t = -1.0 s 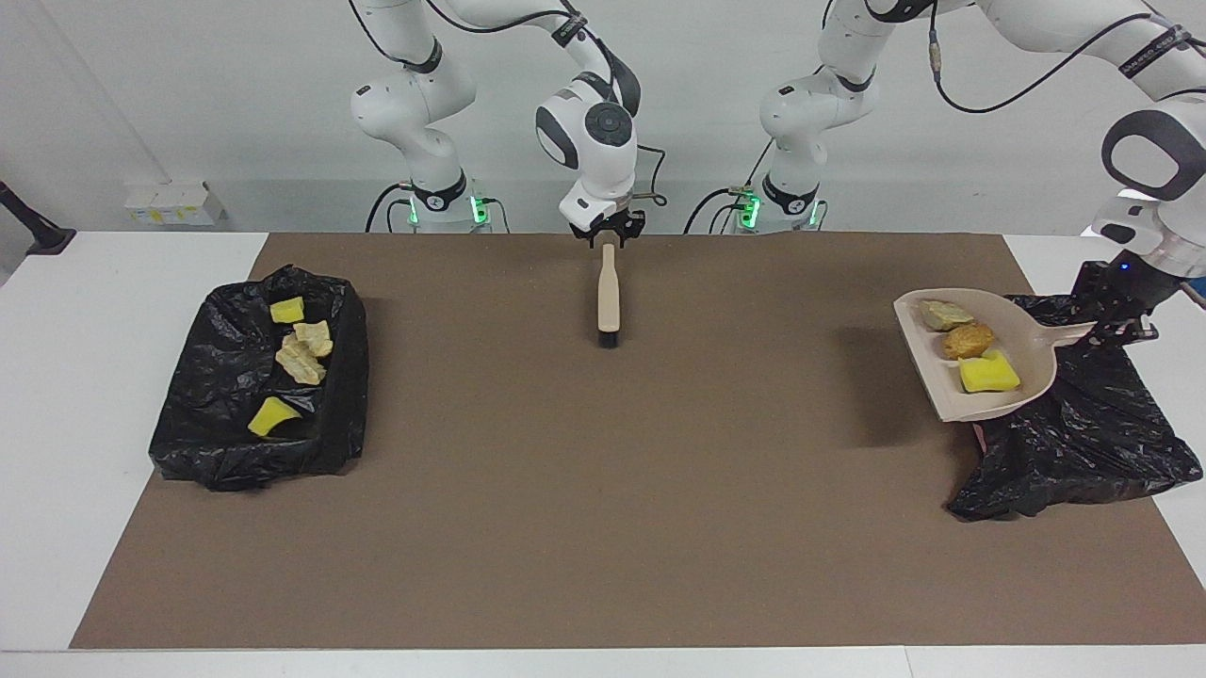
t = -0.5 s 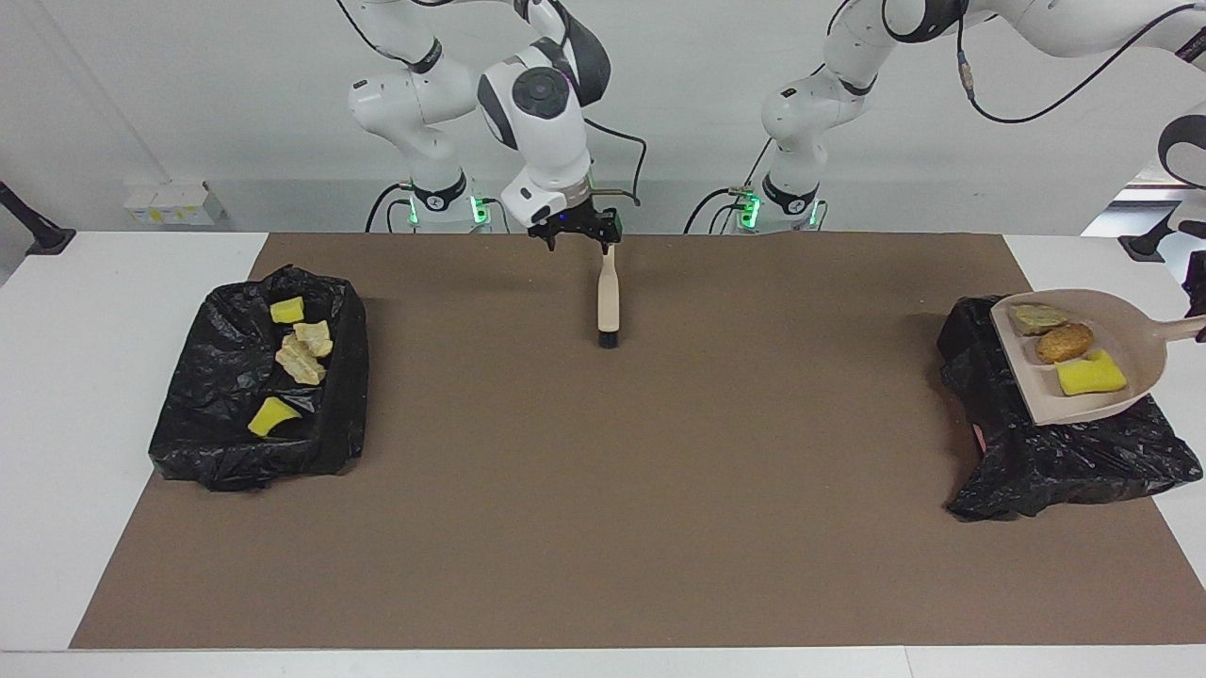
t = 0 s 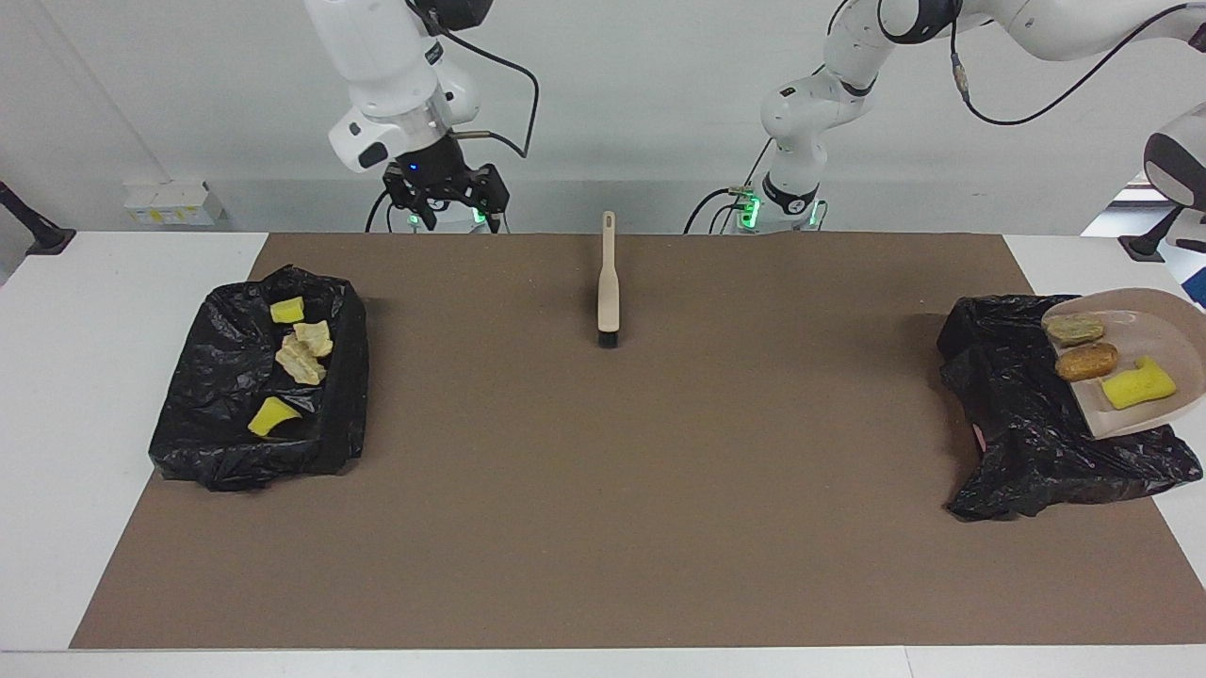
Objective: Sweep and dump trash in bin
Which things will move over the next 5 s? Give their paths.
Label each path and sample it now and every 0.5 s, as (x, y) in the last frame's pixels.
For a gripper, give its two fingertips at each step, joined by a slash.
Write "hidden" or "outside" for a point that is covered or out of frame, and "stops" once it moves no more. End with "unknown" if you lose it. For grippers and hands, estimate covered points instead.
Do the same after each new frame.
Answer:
beige dustpan: (1136, 360) (1144, 350) (1155, 324) (1069, 340) (936, 372) (852, 388) (742, 394) (669, 421) (641, 437) (622, 448) (622, 448)
yellow sponge piece: (1138, 384) (1140, 382) (1106, 389) (1116, 416) stops
brown oval food piece: (1087, 362) (1059, 414) stops
pale crumpled scrap: (1074, 330) (1046, 354) (1063, 363) hidden (1063, 363) stops
robot's left gripper: outside outside outside (1145, 256)/(1165, 271) (986, 287)/(1007, 297) (869, 301)/(890, 306) (741, 303)/(762, 306) (650, 349)/(669, 352) (619, 369)/(637, 370) (614, 378)/(661, 380) (693, 397)/(748, 393)
robot's right gripper: (434, 226)/(492, 229) (357, 187)/(423, 199) (325, 205)/(392, 220) (319, 216)/(382, 232) stops

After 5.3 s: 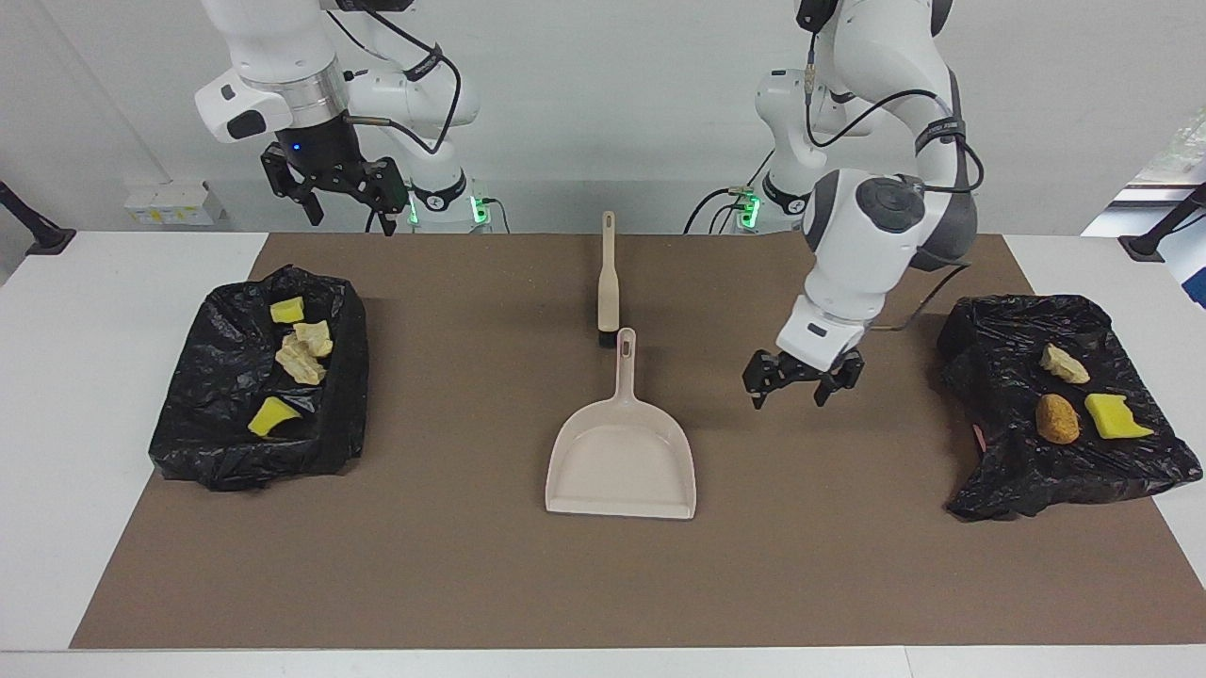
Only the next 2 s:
robot's left gripper: (759, 404)/(815, 402) (860, 388)/(920, 390) (922, 323)/(986, 330) (934, 278)/(998, 285) (936, 258)/(1000, 264)

